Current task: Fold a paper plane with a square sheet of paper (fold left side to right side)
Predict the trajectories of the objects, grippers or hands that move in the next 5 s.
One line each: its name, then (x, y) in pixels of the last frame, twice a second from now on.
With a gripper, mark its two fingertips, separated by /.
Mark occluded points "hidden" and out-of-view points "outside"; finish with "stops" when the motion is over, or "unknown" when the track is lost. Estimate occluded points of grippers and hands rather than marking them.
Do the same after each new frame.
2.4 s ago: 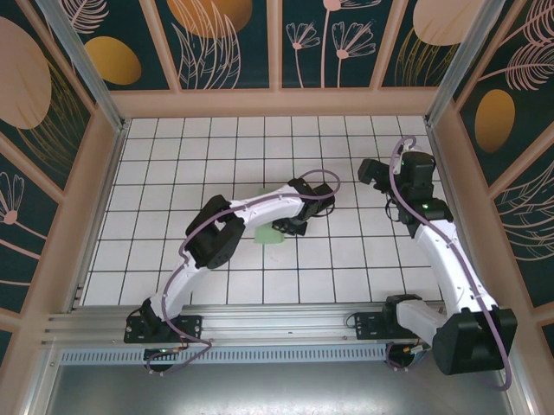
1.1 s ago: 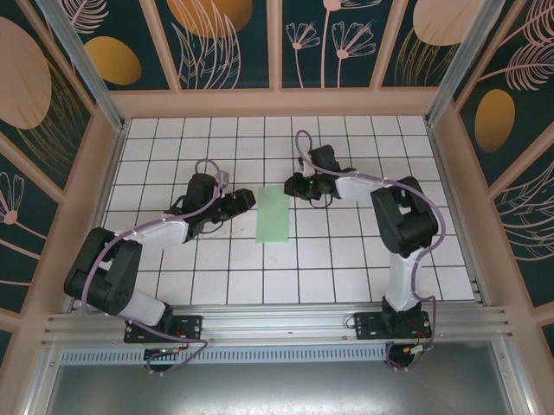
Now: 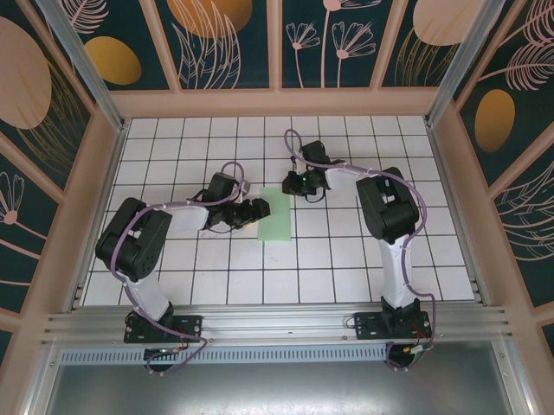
robot's left gripper: (256, 220)/(270, 213) (259, 220)/(272, 215) (261, 220)/(270, 216) (259, 221)/(269, 215) (257, 222)/(266, 214) (256, 220)/(268, 212) (260, 221)/(273, 214) (263, 218)/(270, 214) (266, 218)/(266, 218) stops
robot's right gripper: (284, 191)/(287, 191) (284, 191)/(287, 191) (284, 190)/(286, 191) (284, 190)/(286, 191) (284, 190)/(286, 191) (284, 190)/(286, 191) (284, 190)/(286, 191) (284, 190)/(286, 191) (284, 183)/(296, 183) (281, 231)/(300, 216) (273, 253)/(290, 232)

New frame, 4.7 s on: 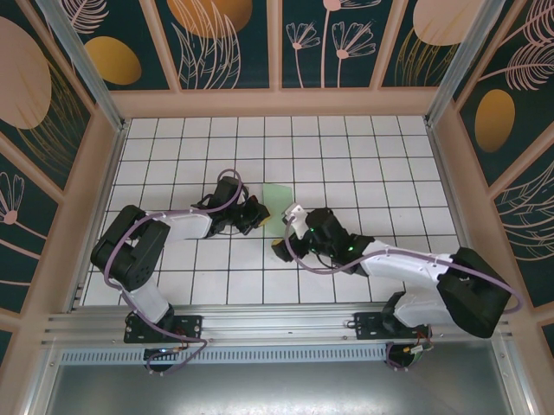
robot's left gripper: (269, 216)/(269, 216) (270, 217)/(270, 217) (270, 217)/(270, 217) (252, 213)/(260, 205) (271, 185)/(275, 183) (278, 202)/(281, 201) (279, 202)/(281, 201) (279, 202)/(281, 201) (278, 202)/(281, 201) (278, 202)/(281, 201) (274, 200)/(280, 198)
robot's right gripper: (275, 242)/(293, 223) (271, 247)/(285, 228) (270, 231)/(272, 229) (274, 231)/(274, 230) (275, 230)/(275, 230) (277, 227)/(278, 227) (285, 221)/(285, 221) (289, 219)/(289, 219) stops

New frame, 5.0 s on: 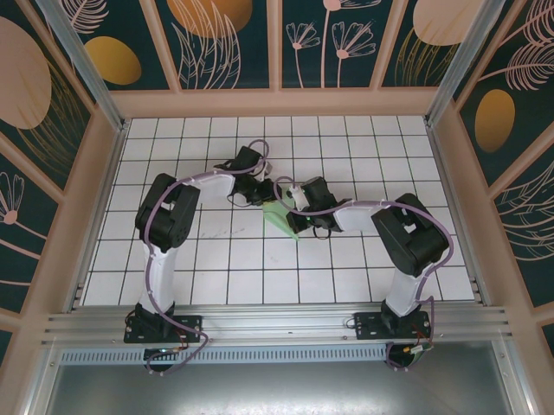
robot's left gripper: (274, 200)/(280, 198) (258, 189)/(262, 188) (277, 213)/(280, 212) (274, 217)/(277, 216) (271, 220)/(274, 219) stops
robot's right gripper: (290, 219)/(290, 219) (289, 219)/(290, 219) (289, 219)/(289, 219) (289, 219)/(289, 219) (289, 219)/(289, 219) (287, 217)/(290, 216) (286, 213)/(289, 212) (286, 234)/(287, 234) (287, 237)/(288, 237) (290, 240)/(290, 240) (294, 237)/(294, 237)

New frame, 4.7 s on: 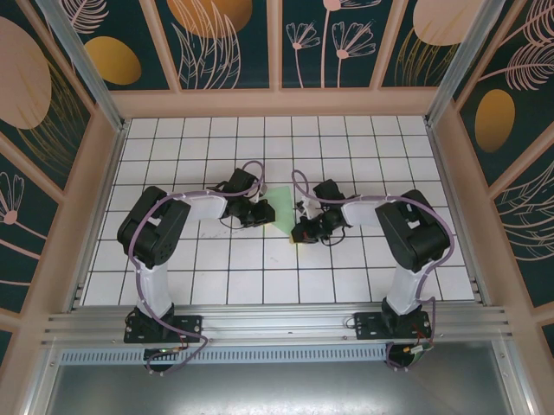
robot's left gripper: (270, 221)/(273, 220) (270, 221)/(273, 220) (270, 221)/(273, 220) (269, 219)/(273, 218) (282, 223)/(285, 223) (282, 228)/(284, 227) (279, 226)/(282, 226) (264, 218)/(266, 217) (252, 206)/(254, 205) (275, 221)/(277, 221) (275, 221)/(278, 221)
robot's right gripper: (292, 241)/(292, 241) (291, 230)/(291, 230) (294, 234)/(294, 234) stops

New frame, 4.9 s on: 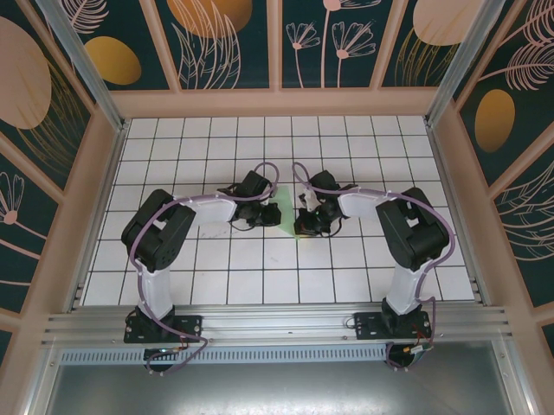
robot's left gripper: (275, 221)/(278, 221) (275, 221)/(278, 221) (275, 221)/(277, 221) (275, 221)/(277, 220) (275, 220)/(277, 220) (269, 200)/(281, 199) (251, 212)/(264, 208) (253, 214)/(266, 210) (262, 212)/(272, 208) (265, 210)/(274, 206) (270, 206)/(276, 203)
robot's right gripper: (296, 234)/(297, 234) (289, 227)/(289, 227) (283, 231)/(283, 231) (289, 234)/(289, 235) (304, 241)/(304, 241) (298, 211)/(306, 211) (286, 211)/(293, 210) (288, 211)/(288, 211) (289, 210)/(289, 210) (290, 207)/(298, 205) (282, 221)/(293, 216)

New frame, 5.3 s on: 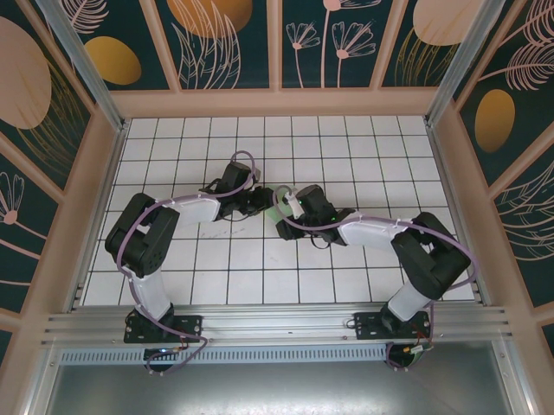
robot's left gripper: (271, 204)/(277, 201) (272, 202)/(277, 199) (273, 199)/(278, 196) (268, 194)/(276, 190) (263, 199)/(269, 195) (274, 207)/(280, 203) (276, 208)/(284, 205) stops
robot's right gripper: (280, 227)/(291, 221) (282, 230)/(293, 225) (286, 226)/(294, 223) (289, 225)/(290, 225) (294, 226)/(294, 226) (293, 227)/(293, 227) (293, 230)/(294, 230) (293, 230)/(294, 230) (292, 229)/(295, 228) (294, 209)/(300, 210) (290, 213)/(294, 215)

